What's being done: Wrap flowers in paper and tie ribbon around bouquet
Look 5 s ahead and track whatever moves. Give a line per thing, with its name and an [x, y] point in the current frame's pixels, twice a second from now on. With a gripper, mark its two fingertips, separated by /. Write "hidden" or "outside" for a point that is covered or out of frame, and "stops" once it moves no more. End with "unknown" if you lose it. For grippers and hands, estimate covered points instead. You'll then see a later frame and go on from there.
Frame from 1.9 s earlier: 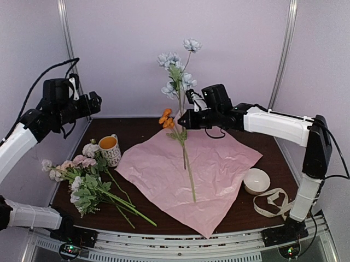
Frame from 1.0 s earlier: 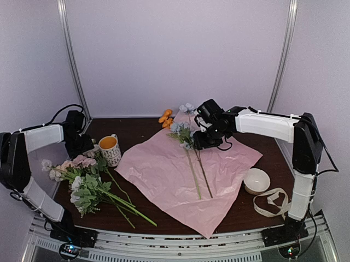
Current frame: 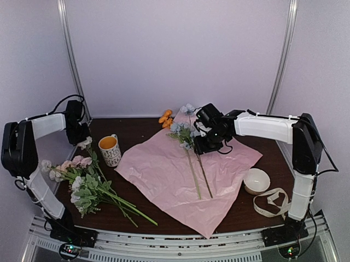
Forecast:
white rose stem: [98, 166] [75, 119] [89, 89] [121, 88] [149, 98] [182, 121] [173, 147] [168, 154] stops
pink rose stem: [98, 182] [97, 182] [97, 182] [97, 182] [97, 182] [97, 182] [97, 182] [98, 183] [91, 165] [64, 102] [101, 91]
robot's left gripper: [82, 139]/[83, 139] [55, 88]/[56, 87] [80, 59]/[81, 59] [111, 55]/[112, 55] [87, 71]/[105, 63] [77, 118]/[99, 113] [71, 149]/[90, 142] [83, 163]/[90, 160] [75, 141]/[76, 141] [50, 83]/[50, 83] [88, 65]/[88, 65]
robot's right gripper: [195, 152]/[205, 149] [193, 150]/[202, 148] [146, 153]/[154, 143] [126, 135]/[134, 128] [154, 130]/[155, 130] [192, 152]/[200, 150] [195, 148]/[208, 145] [193, 149]/[205, 145] [192, 148]/[204, 144] [156, 142]/[166, 134] [108, 131]/[123, 118]

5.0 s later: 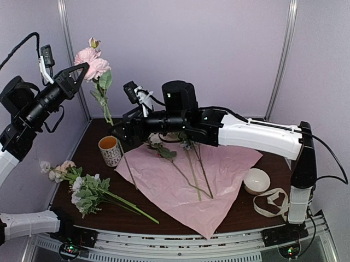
pink rose stem: [101, 92] [107, 85] [111, 87] [142, 92] [182, 117] [203, 133] [213, 143] [217, 146] stops
peach flower stem: [84, 180] [84, 180] [84, 180] [84, 180] [84, 180] [84, 180] [84, 180] [84, 180] [84, 180] [82, 182] [83, 171]
robot's left gripper: [88, 65]/[88, 65] [97, 64]/[97, 64] [101, 62]/[101, 62] [98, 66]/[106, 63] [84, 120]/[103, 114] [74, 155]/[92, 147] [73, 155]/[91, 147] [73, 138]/[91, 130] [72, 137]/[90, 130] [71, 136]/[89, 129] [67, 133]/[85, 126]
robot's right gripper: [108, 131]/[123, 118] [121, 128]/[122, 127] [115, 126]/[124, 121] [131, 126]/[132, 125] [192, 137]/[193, 137] [196, 143]/[207, 141] [122, 179]/[130, 167] [125, 206]/[131, 195] [128, 206]/[131, 200] [128, 202]/[129, 201] [129, 192]/[129, 191]

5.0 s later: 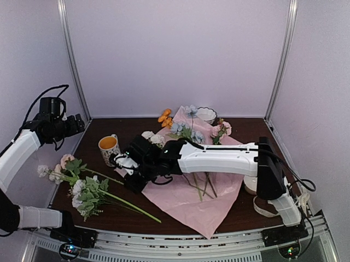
peach flower stem: [83, 169] [88, 134] [175, 97] [183, 132] [183, 136] stops
long-stemmed white flower: [87, 187] [87, 188] [87, 188] [87, 188] [87, 188] [87, 188] [87, 188] [87, 188] [87, 188] [86, 180] [82, 114]
leafy white flower bunch: [91, 198] [91, 198] [91, 198] [91, 198] [91, 198] [91, 198] [91, 198] [91, 198] [91, 197] [89, 193] [90, 163]
robot's left gripper: [66, 131]/[83, 124] [60, 120]/[74, 112] [67, 123]/[82, 116] [69, 125]/[85, 118] [69, 126]/[85, 120] [70, 129]/[87, 124] [70, 130]/[87, 124] [69, 130]/[86, 124] [67, 134]/[83, 127] [65, 131]/[81, 125] [59, 120]/[76, 115]
robot's right gripper: [127, 185]/[127, 184] [120, 162]/[121, 161] [184, 129]/[185, 130] [196, 166]/[196, 166] [184, 170]/[193, 168] [126, 209]/[133, 196] [133, 207]/[135, 202] [133, 203]/[134, 200] [134, 206]/[135, 204] [130, 198]/[130, 197] [115, 151]/[116, 151]

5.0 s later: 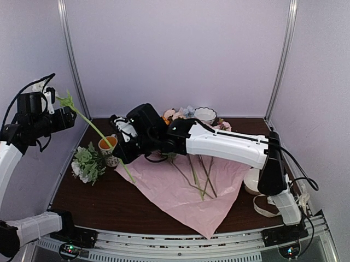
long-stemmed white flower: [78, 115] [141, 95] [176, 100] [193, 121] [197, 126] stops
leafy white flower bunch: [90, 163] [94, 165] [95, 166] [95, 166] [93, 166] [88, 158] [79, 114] [112, 102] [159, 105] [172, 121] [174, 141]
robot's left gripper: [59, 120]/[76, 114] [66, 137]/[83, 130] [89, 171]/[104, 162] [90, 171]/[105, 158] [82, 175]/[97, 162] [84, 163]/[85, 163] [63, 121]/[63, 120] [115, 96]/[116, 95] [124, 100]/[133, 96] [133, 143]/[147, 144] [140, 145]/[148, 146]
robot's right gripper: [115, 153]/[116, 153] [145, 131]/[146, 131] [204, 137]/[204, 137] [202, 158]/[211, 158] [202, 159]/[211, 158] [201, 159]/[210, 158] [169, 147]/[176, 143] [125, 128]/[136, 121] [151, 134]/[152, 134] [178, 159]/[189, 159] [216, 137]/[227, 138]

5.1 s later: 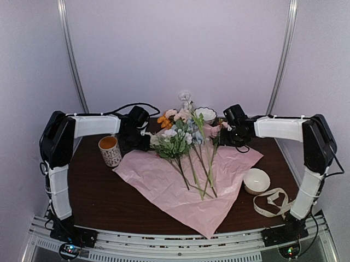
white rose stem: [168, 154] [170, 155] [171, 156] [170, 156] [167, 153] [165, 152] [165, 152] [165, 152] [163, 149] stops
pink rose stem: [215, 146] [210, 147] [204, 147] [206, 147] [207, 146] stops
pink wrapping paper: [189, 172] [189, 172] [189, 172] [189, 173] [189, 173] [189, 173] [189, 173] [189, 170] [188, 165] stops
robot's left gripper: [140, 147]/[148, 149] [147, 150]/[154, 151] [157, 144]/[164, 146] [151, 143]/[160, 145] [144, 138]/[154, 140] [138, 142]/[150, 146] [134, 144]/[148, 150] [139, 151]/[149, 160] [156, 179]/[158, 197] [166, 182]/[166, 197] [160, 177]/[162, 195]
robot's right gripper: [220, 141]/[230, 142] [210, 149]/[218, 148] [199, 149]/[206, 149] [208, 147]/[216, 146] [196, 164]/[205, 161] [186, 208]/[195, 197] [199, 233]/[203, 217] [204, 208]/[204, 208] [194, 194]/[194, 193] [185, 186]/[185, 186] [184, 187]/[184, 187]

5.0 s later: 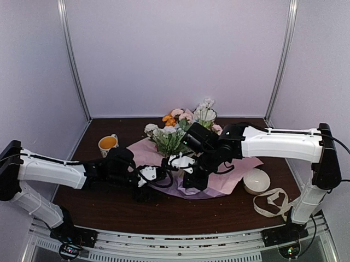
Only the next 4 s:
robot's left gripper: [160, 177]/[162, 195] [163, 184]/[163, 185] [159, 180]/[159, 180] [155, 179]/[155, 179] [153, 179]/[153, 179] [152, 157]/[155, 160] [150, 180]/[152, 182] [147, 176]/[151, 180] [155, 179]/[161, 188]
robot's right gripper: [184, 187]/[184, 187] [182, 190]/[183, 184] [193, 191]/[198, 178] [199, 206]/[207, 194] [196, 196]/[196, 196] [200, 195]/[201, 195] [195, 171]/[196, 171] [201, 178]/[202, 178] [202, 187]/[203, 187]

